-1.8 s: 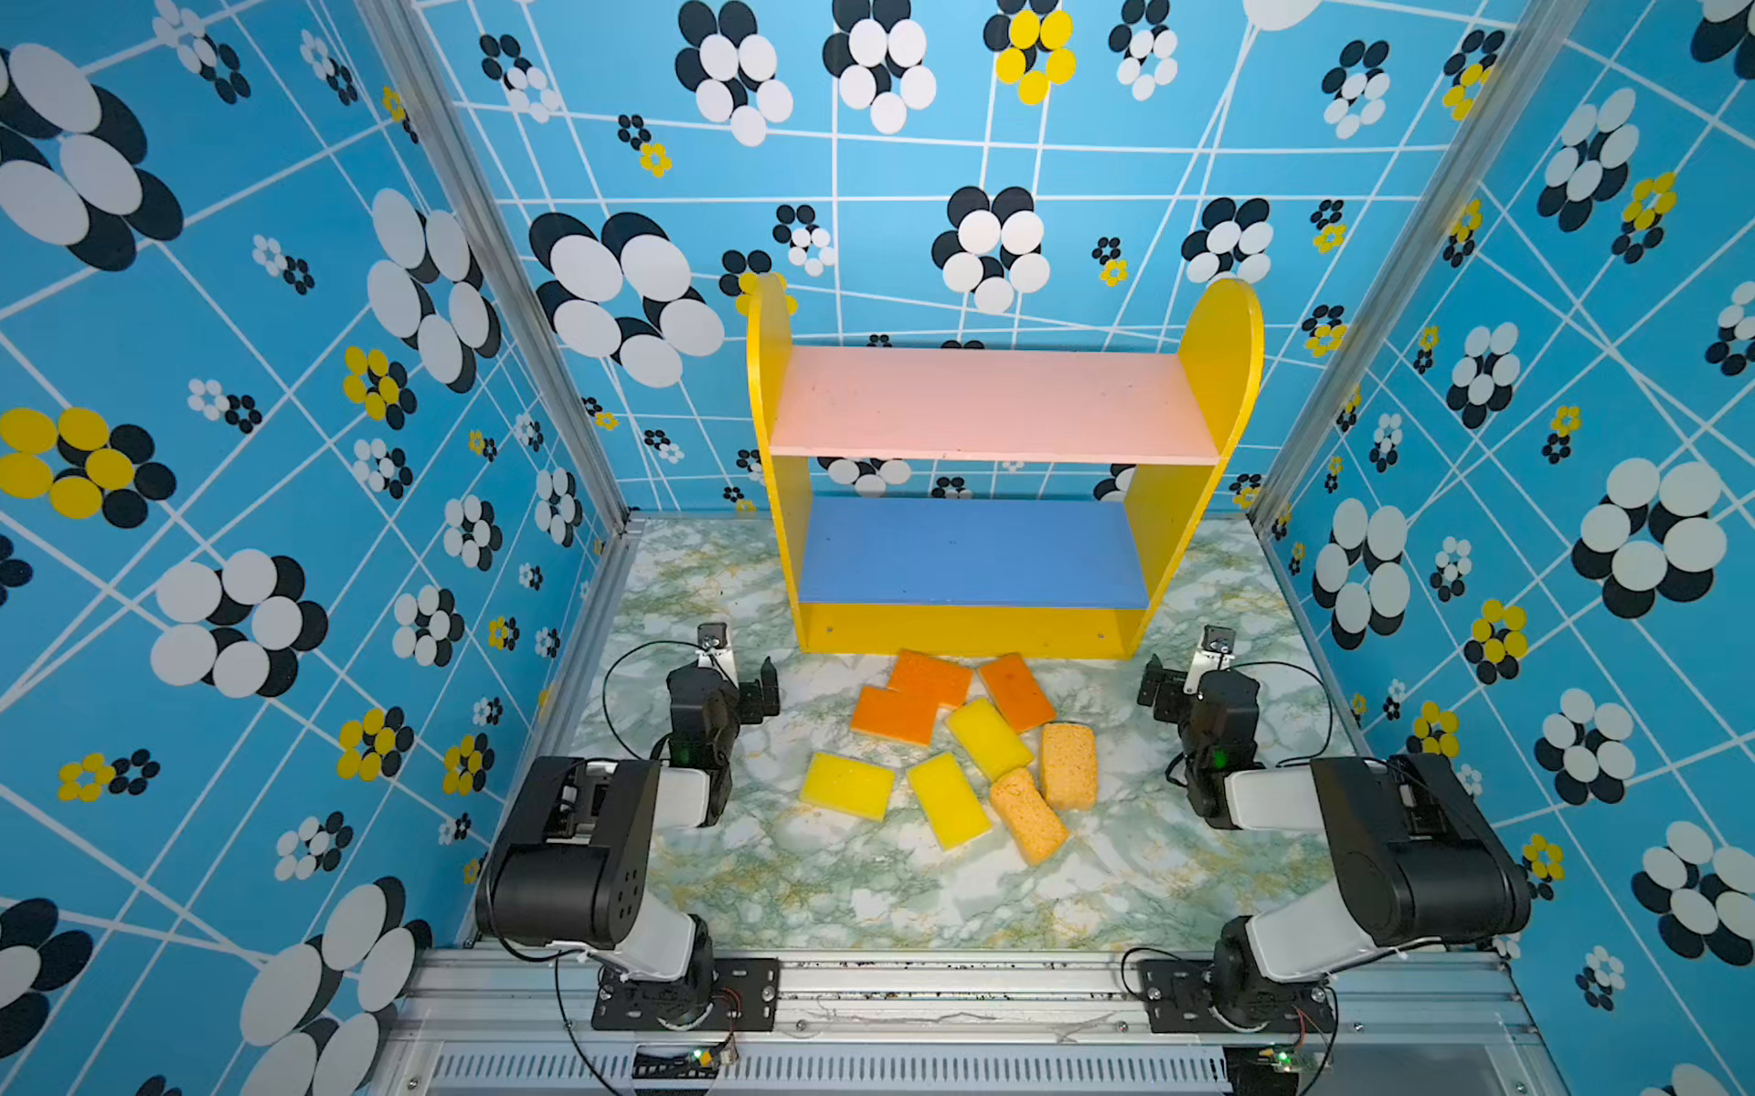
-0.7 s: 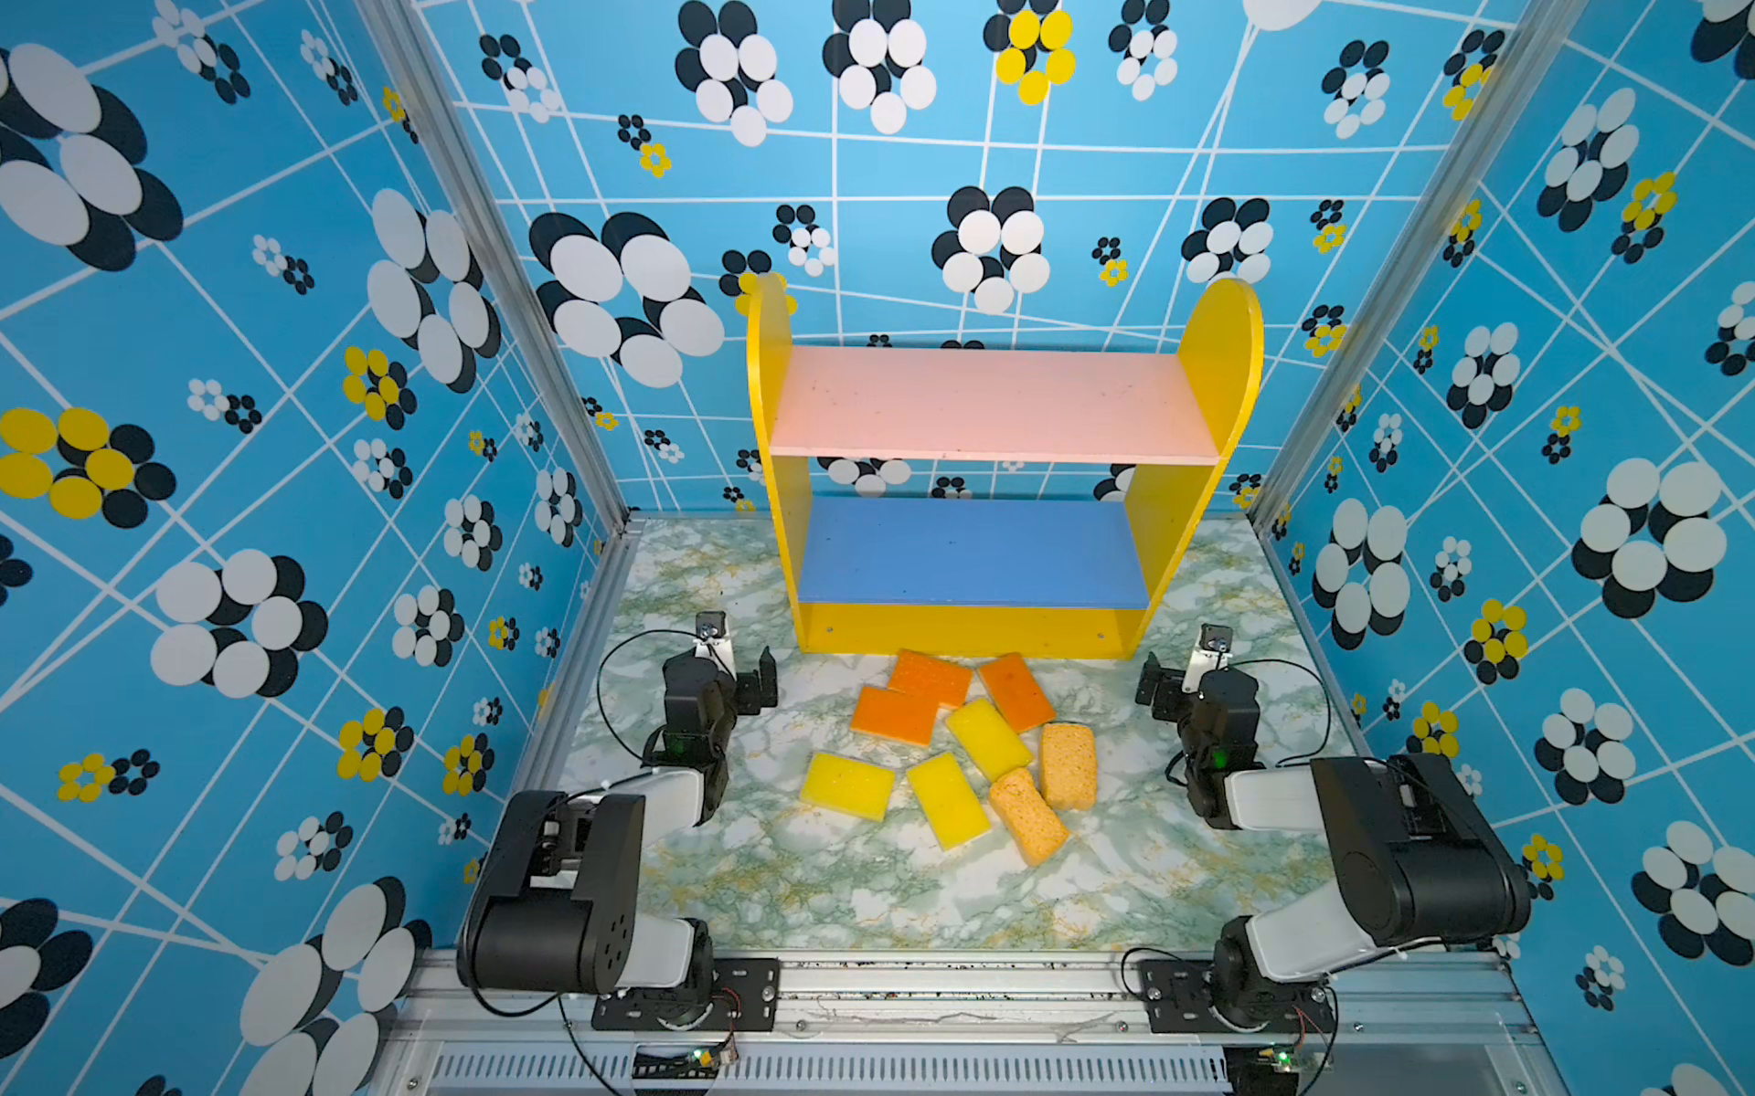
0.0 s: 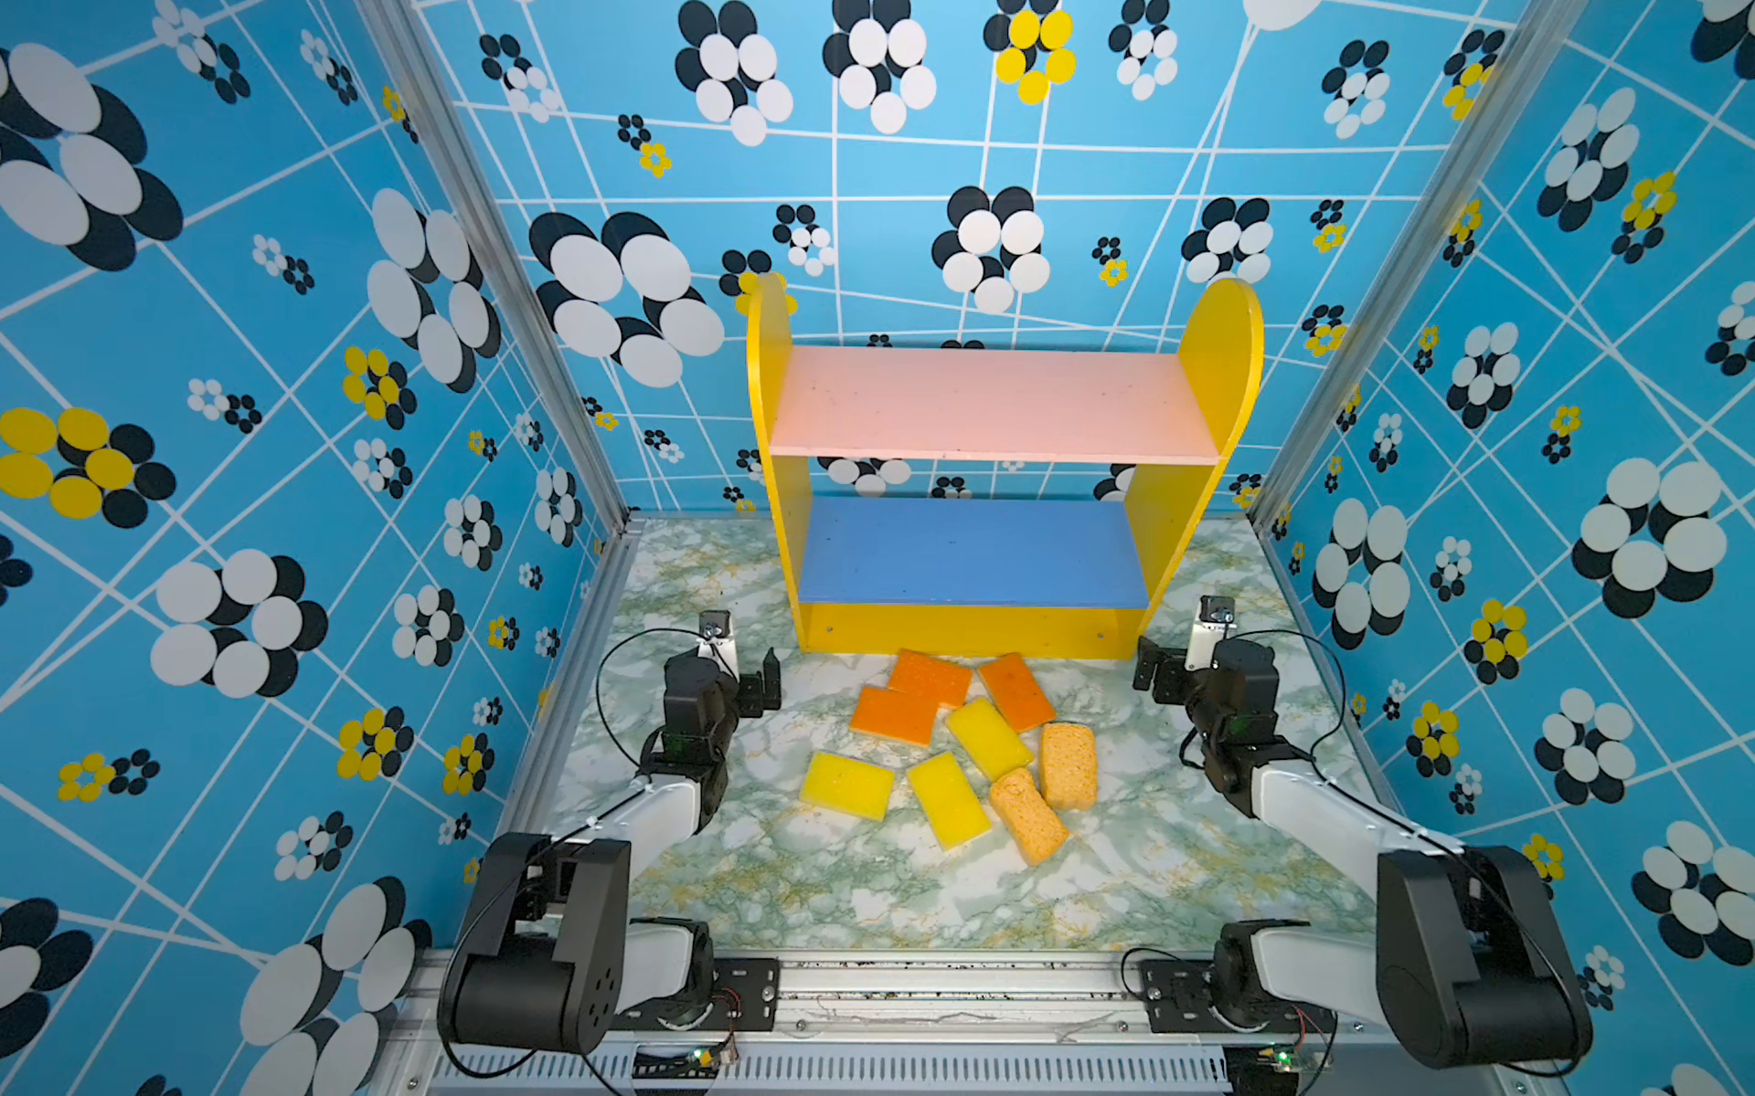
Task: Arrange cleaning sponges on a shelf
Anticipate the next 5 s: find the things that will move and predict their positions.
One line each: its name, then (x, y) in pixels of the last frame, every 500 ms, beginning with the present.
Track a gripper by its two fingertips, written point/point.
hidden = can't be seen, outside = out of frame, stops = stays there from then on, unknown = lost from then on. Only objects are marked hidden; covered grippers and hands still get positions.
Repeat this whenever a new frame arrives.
tan porous sponge: (1026, 814) (1026, 814) (1026, 814) (1026, 814) (1026, 814) (1023, 816) (1023, 817) (1023, 817) (1023, 817) (1026, 815) (1068, 819)
robot's left gripper: (704, 649)/(772, 652) (704, 635)/(774, 632) (730, 675)/(798, 672) (735, 683)/(802, 679) stops
robot's right gripper: (1141, 641)/(1210, 645) (1127, 647)/(1193, 654) (1038, 745)/(1098, 748) (1052, 769)/(1115, 780) (1045, 789)/(1108, 802) (1051, 783)/(1116, 798) (1084, 779)/(1153, 802) (1031, 757)/(1092, 763) (950, 781)/(999, 773) (941, 802)/(986, 792) (993, 788)/(1054, 787)

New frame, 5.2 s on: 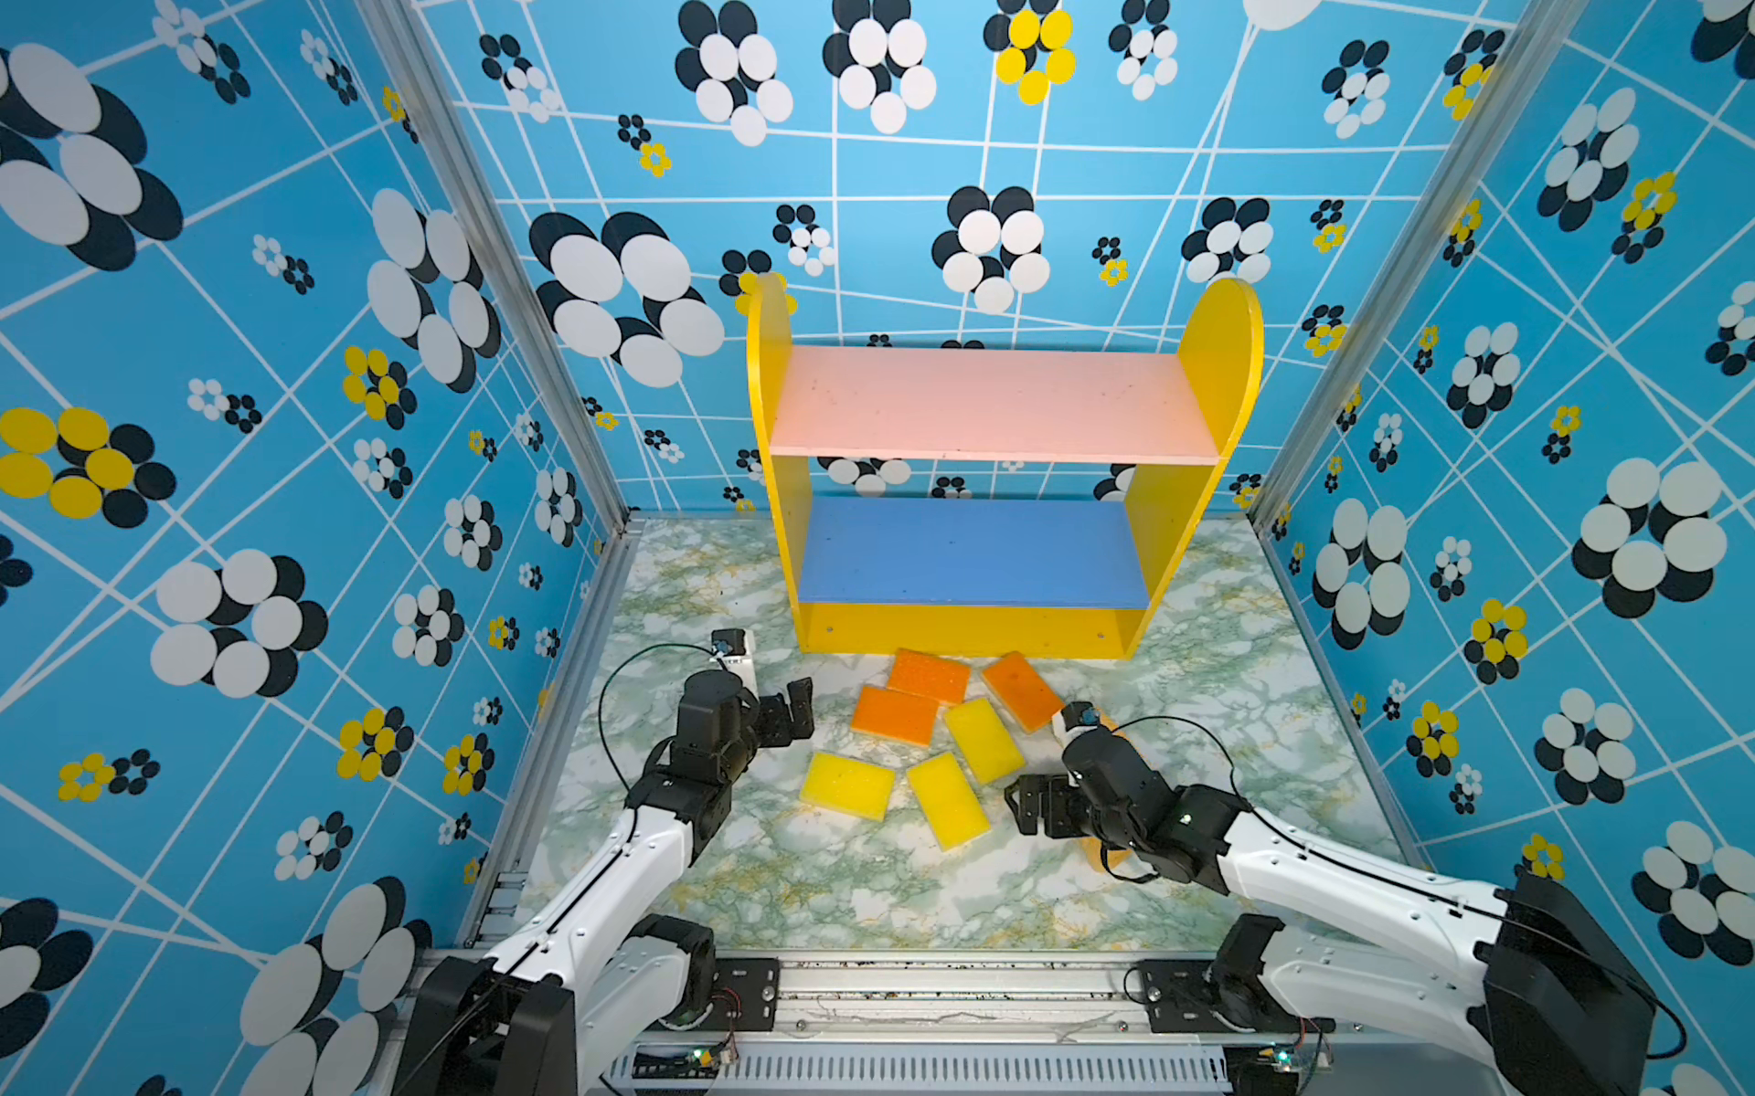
robot's right gripper: (1007, 795)/(1069, 791) (966, 822)/(1024, 800) (926, 831)/(984, 801) (927, 831)/(983, 801) (926, 837)/(980, 807) (930, 844)/(984, 814) (933, 843)/(985, 816) (931, 837)/(982, 812) (931, 838)/(983, 811) (939, 835)/(981, 813) (946, 834)/(981, 816)

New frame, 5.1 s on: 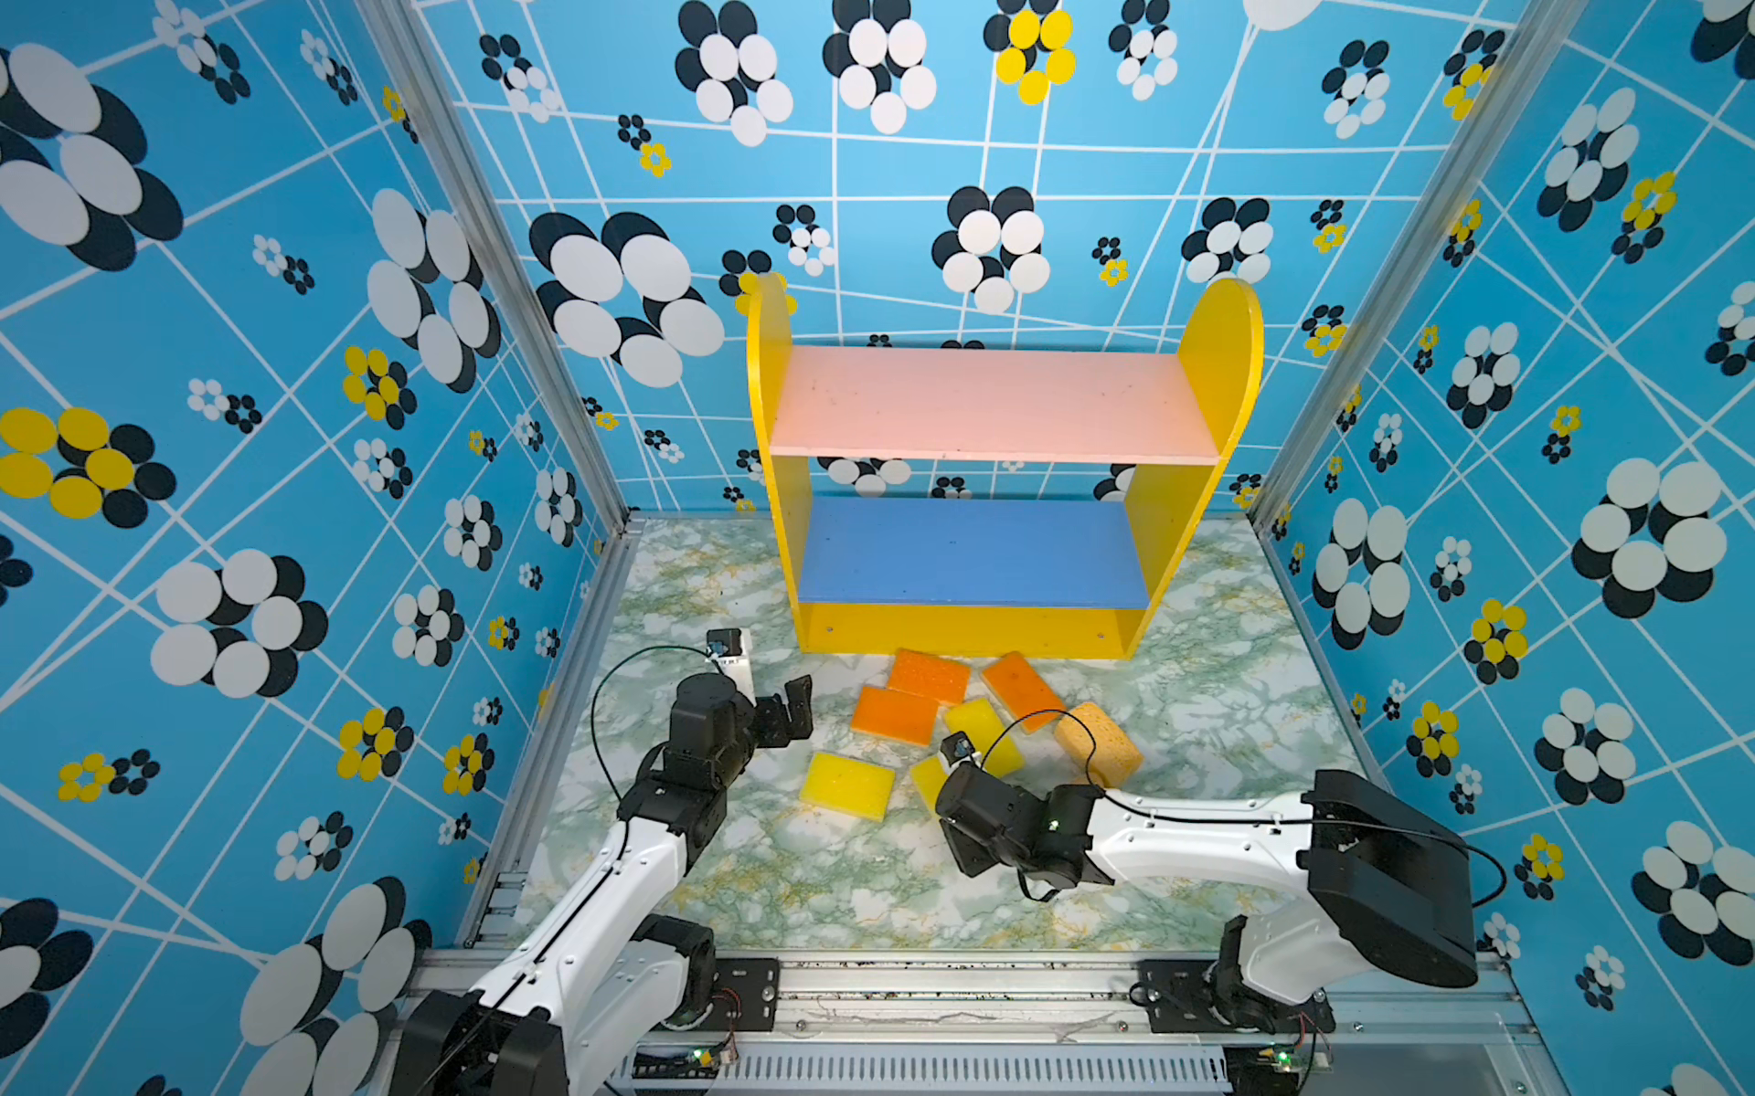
yellow sponge: (949, 795) (971, 757) (1014, 697) (1034, 664) (1050, 643) (1059, 637) (1067, 633) (1066, 632) (1063, 627) stops
robot's right gripper: (946, 831)/(981, 812) (968, 795)/(1004, 780) (1003, 725)/(1040, 719) (1018, 695)/(1054, 695) (1033, 670)/(1068, 676) (1044, 658)/(1079, 666) (1049, 649)/(1083, 657) (1048, 647)/(1083, 655) (1049, 637)/(1086, 644) (1043, 625)/(1081, 631) (1042, 625)/(1081, 630)

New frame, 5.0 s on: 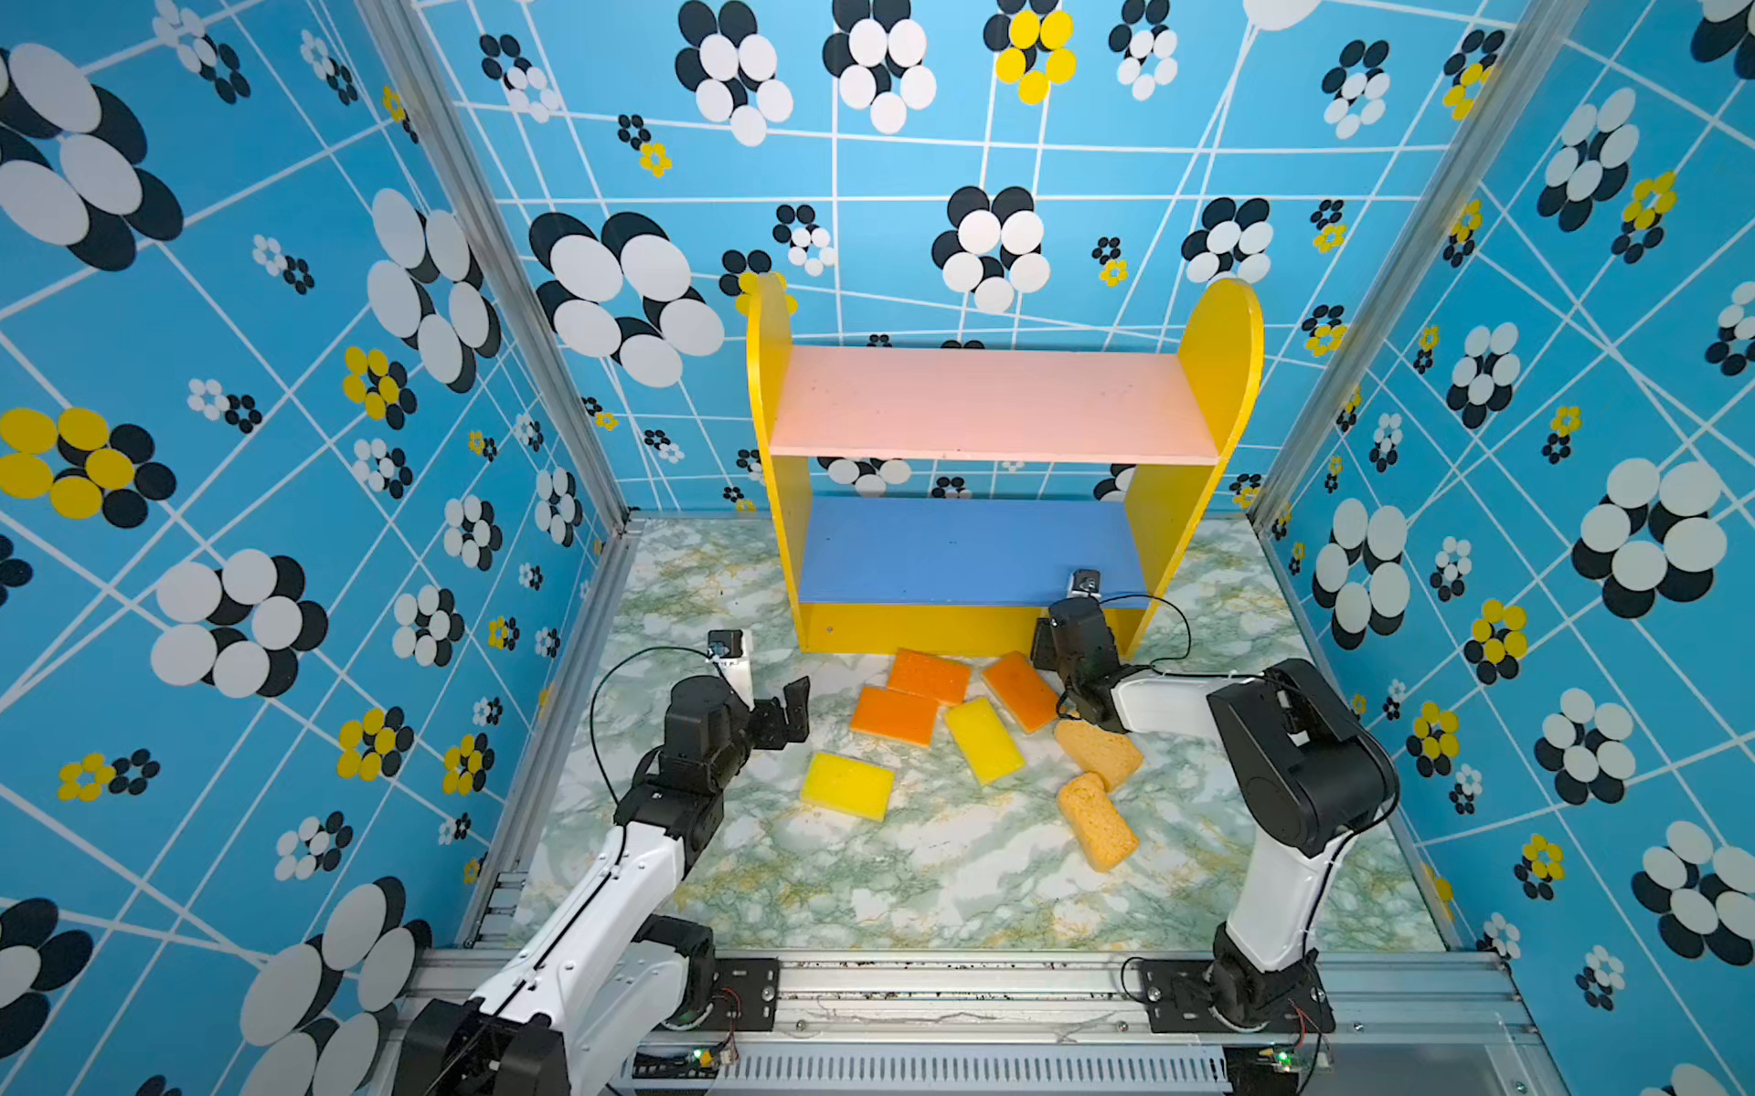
robot's right gripper: (1042, 625)/(1081, 630) (1042, 626)/(1081, 631) (1042, 627)/(1083, 633) (1038, 633)/(1082, 639) (1035, 634)/(1082, 640) (1035, 644)/(1089, 651) (1042, 661)/(1105, 668) (1032, 673)/(1093, 673) (984, 713)/(1044, 696) (979, 764)/(1039, 746) (972, 770)/(1032, 750)

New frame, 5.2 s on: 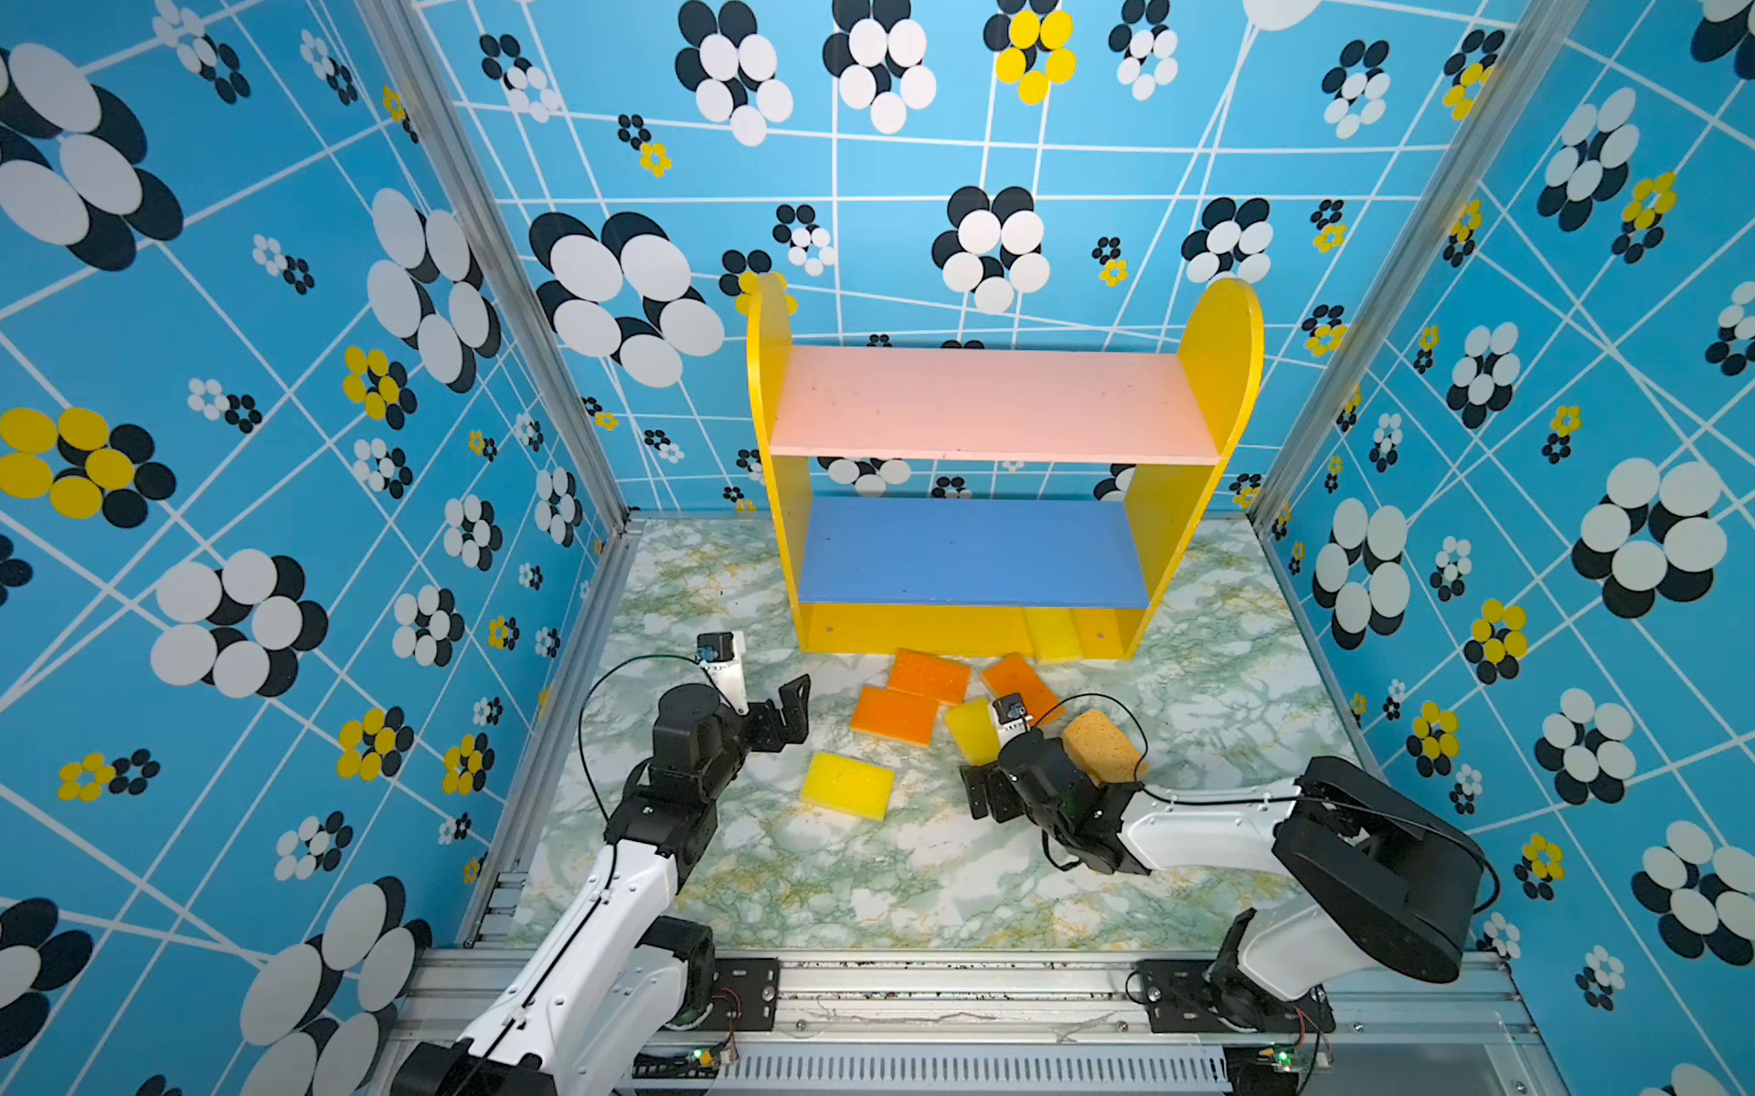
yellow sponge: (987, 740) (985, 740) (981, 742) (983, 728) (990, 707) (983, 670) (979, 648) (973, 636) (971, 631) stops
robot's right gripper: (963, 770)/(1023, 749) (971, 777)/(1028, 756) (978, 775)/(1015, 761) (985, 769)/(1015, 758) (987, 746)/(1020, 737) (977, 698)/(1009, 693) (964, 679)/(995, 676) (964, 666)/(995, 666) (954, 642)/(986, 645) stops

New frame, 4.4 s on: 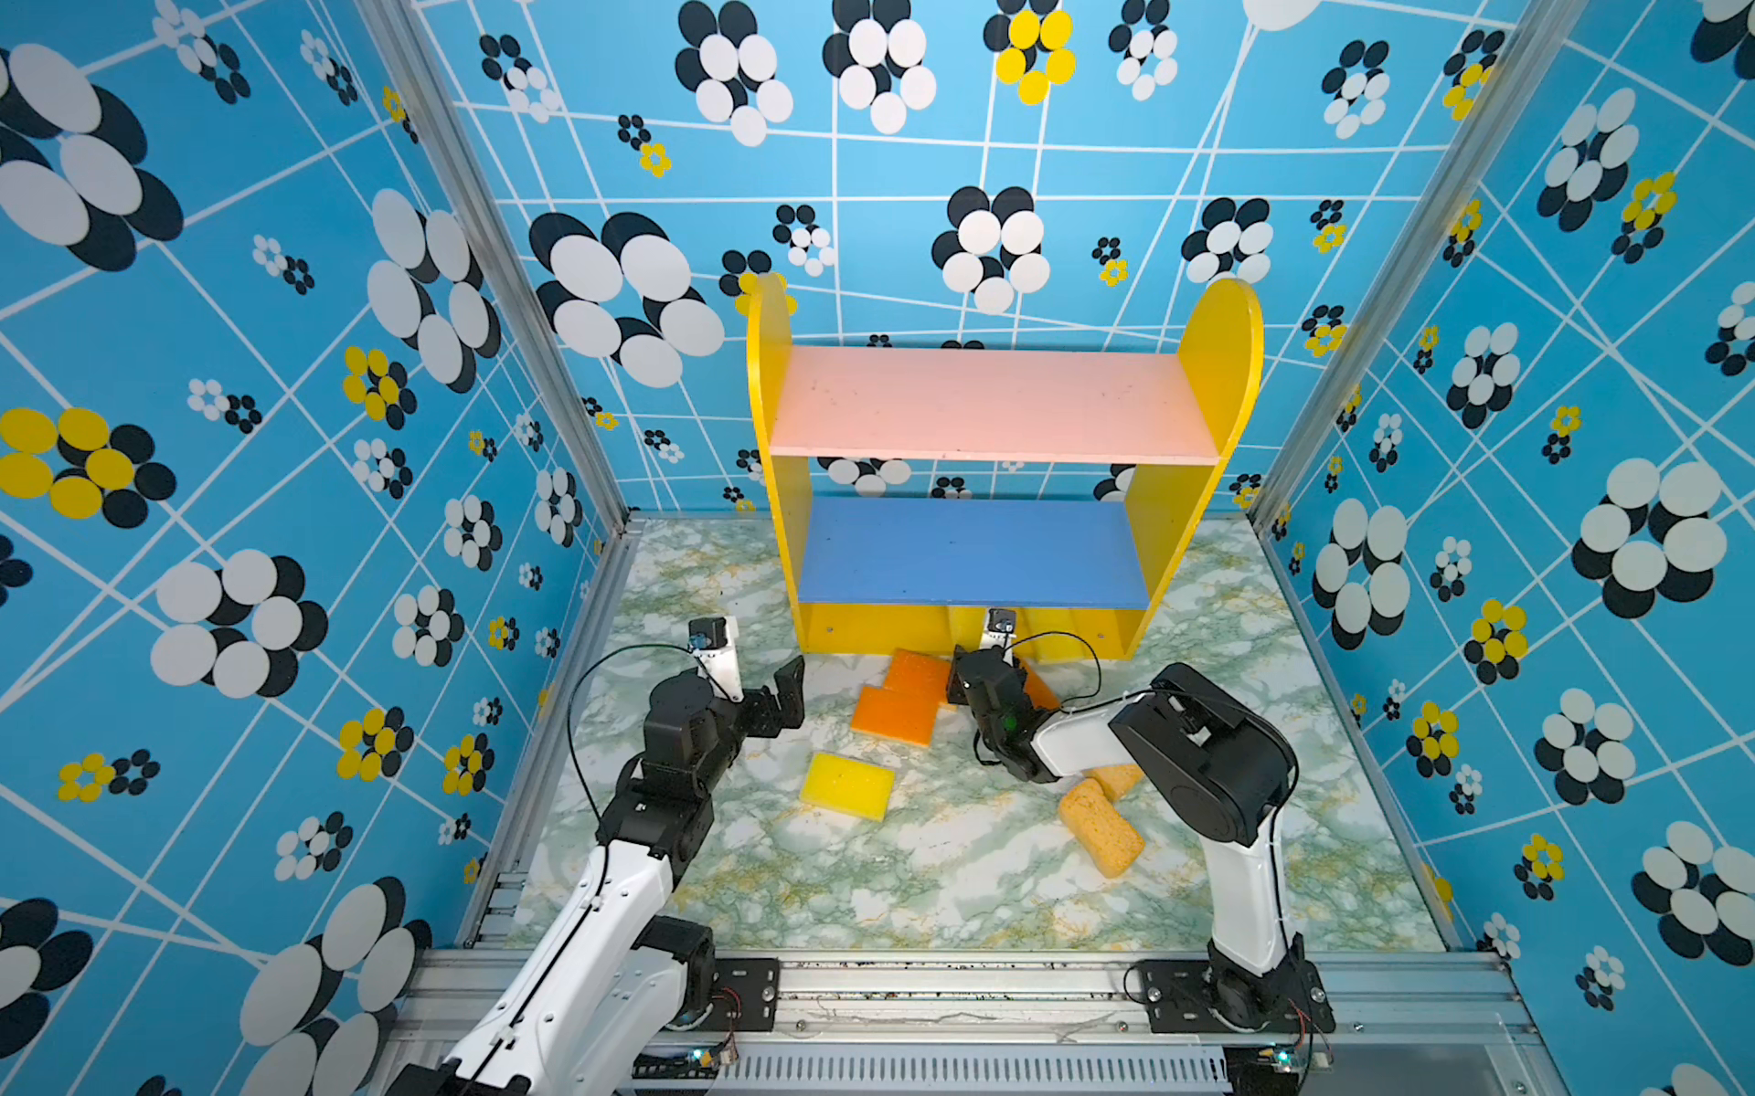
robot's right gripper: (957, 648)/(988, 652) (955, 640)/(987, 644) (952, 632)/(986, 638) (948, 630)/(992, 637) (944, 627)/(994, 636) (940, 651)/(998, 651) (910, 717)/(963, 681) (871, 799)/(907, 743) (851, 834)/(880, 772) stops

